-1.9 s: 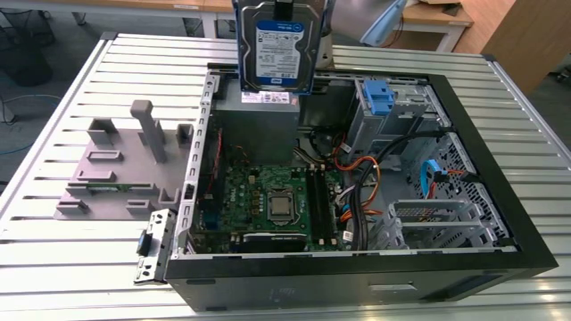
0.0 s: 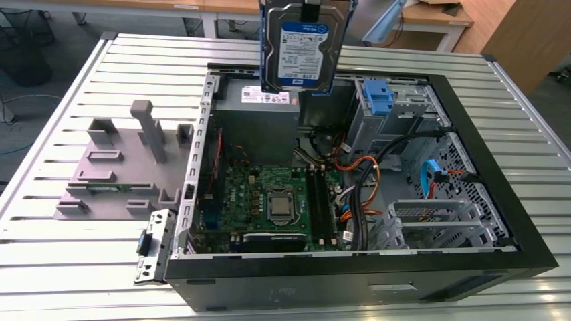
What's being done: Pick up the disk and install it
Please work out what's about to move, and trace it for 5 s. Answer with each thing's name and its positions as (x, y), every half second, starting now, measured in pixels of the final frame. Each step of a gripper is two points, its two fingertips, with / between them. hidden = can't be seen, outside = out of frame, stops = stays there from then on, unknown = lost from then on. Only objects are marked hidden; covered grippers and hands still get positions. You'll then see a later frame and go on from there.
hard disk in blue caddy: (304, 44) (309, 44) (314, 44) (319, 45) (320, 46) (321, 47) (322, 48) (323, 50) (324, 53) (325, 57) (326, 61)
gripper: (300, 9)/(301, 20) (306, 9)/(307, 20) (313, 10)/(314, 21) (316, 10)/(317, 21) (318, 10)/(319, 21) (318, 11)/(319, 22) (319, 13)/(320, 24) (319, 16)/(321, 27) (320, 19)/(321, 31) (321, 24)/(322, 36) (322, 28)/(323, 41)

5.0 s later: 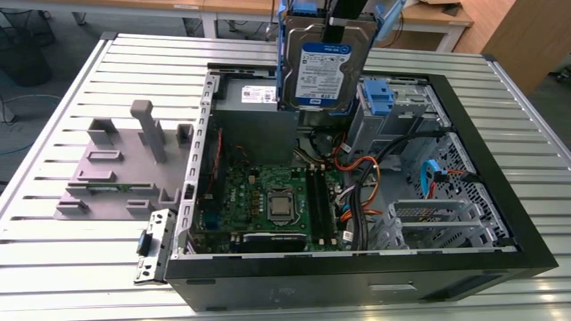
hard disk in blue caddy: (326, 61) (326, 64) (327, 68) (329, 73) (331, 79) (332, 86) (334, 92) (336, 100) (338, 108) (340, 117) (342, 126)
gripper: (322, 28)/(323, 41) (322, 31)/(324, 44) (323, 35)/(325, 48) (324, 40)/(326, 54) (325, 46)/(327, 60) (327, 53)/(329, 68) (329, 59)/(331, 75) (330, 67)/(332, 84) (332, 76)/(334, 93) (334, 85)/(337, 103) (336, 95)/(339, 114)

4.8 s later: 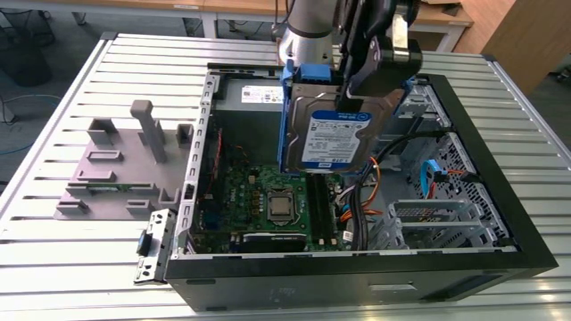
hard disk in blue caddy: (342, 122) (343, 132) (345, 141) (347, 148) (348, 150) (352, 151) (358, 152) (371, 152) (385, 152) (400, 152) (412, 152)
gripper: (335, 91)/(338, 110) (338, 100)/(340, 120) (340, 110)/(343, 130) (342, 117)/(345, 139) (342, 118)/(345, 140) (343, 118)/(346, 140) (353, 119)/(357, 140) (367, 119)/(371, 141) (382, 119)/(386, 141) (395, 120)/(401, 141) (408, 120)/(414, 141)

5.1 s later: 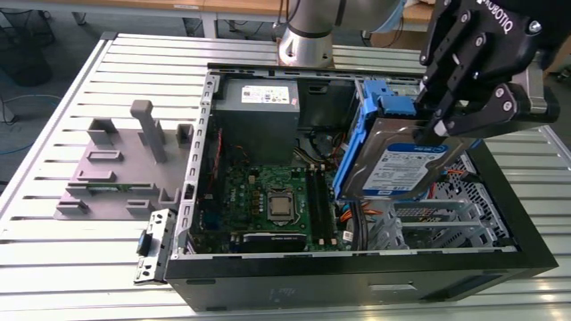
hard disk in blue caddy: (414, 152) (420, 155) (425, 156) (428, 156) (431, 157) (434, 157) (437, 157) (439, 157) (440, 158) (443, 158) (446, 158)
gripper: (410, 120)/(417, 141) (417, 122)/(423, 144) (421, 125)/(428, 147) (421, 125)/(428, 147) (423, 126)/(430, 147) (431, 126)/(438, 147) (434, 126)/(442, 147) stops

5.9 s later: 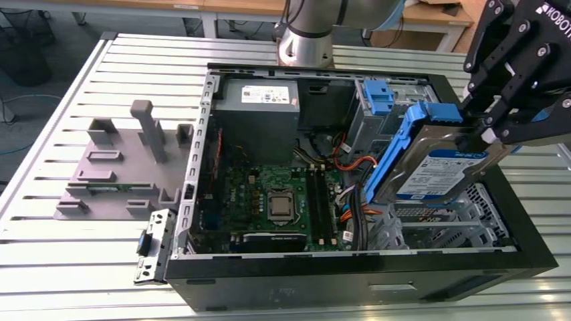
hard disk in blue caddy: (452, 158) (460, 161) (468, 163) (476, 166) (479, 168) (483, 170) (485, 172) stops
gripper: (452, 126)/(460, 147) (464, 127)/(472, 148) (473, 129)/(482, 150) (480, 135)/(489, 156) (484, 141)/(494, 163) (488, 142)/(498, 163) stops

